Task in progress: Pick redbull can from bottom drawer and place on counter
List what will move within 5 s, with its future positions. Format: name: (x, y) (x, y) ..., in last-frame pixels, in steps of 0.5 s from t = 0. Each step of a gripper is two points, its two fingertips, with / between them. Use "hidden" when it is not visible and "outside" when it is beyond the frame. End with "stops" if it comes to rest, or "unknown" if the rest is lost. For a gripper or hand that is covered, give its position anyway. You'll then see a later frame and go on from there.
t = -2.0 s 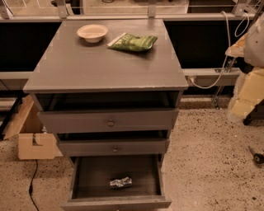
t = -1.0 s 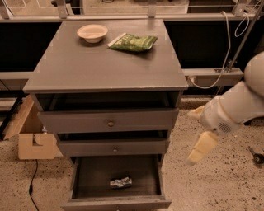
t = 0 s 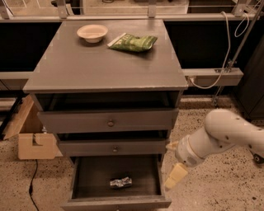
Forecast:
robot gripper: (166, 188)/(167, 147) (156, 198)/(158, 160) (146, 207)/(149, 171) (143, 205)/(146, 170) (137, 198)/(140, 165) (132, 196)/(135, 163) (127, 194)/(129, 163) (124, 193)/(126, 163) (121, 193)/(123, 163) (119, 189)/(120, 168) (119, 187)/(120, 172)

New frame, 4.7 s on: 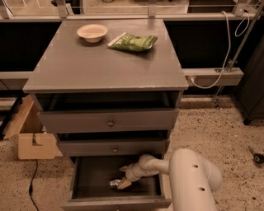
silver and blue Red Bull can: (121, 183) (120, 181) (126, 182) (137, 184) (153, 181) (156, 177) (159, 163) (163, 143) (165, 135) (160, 120) (147, 76)
robot gripper: (118, 188)/(120, 169) (119, 187)/(120, 173) (126, 188)/(126, 176) (138, 190)/(136, 176) (155, 189)/(152, 173) (158, 185)/(155, 168) (161, 173)/(158, 154) (165, 154)/(162, 132) (166, 146)/(164, 123) (162, 131)/(159, 108) (149, 87)/(146, 64)

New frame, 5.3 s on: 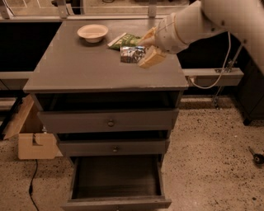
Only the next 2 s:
silver and blue Red Bull can: (139, 55) (124, 49) (117, 50) (113, 56) (109, 61)
robot gripper: (140, 66)/(137, 44) (123, 59)/(122, 40) (114, 59)/(114, 38) (108, 63)/(108, 37) (103, 67)/(103, 36)

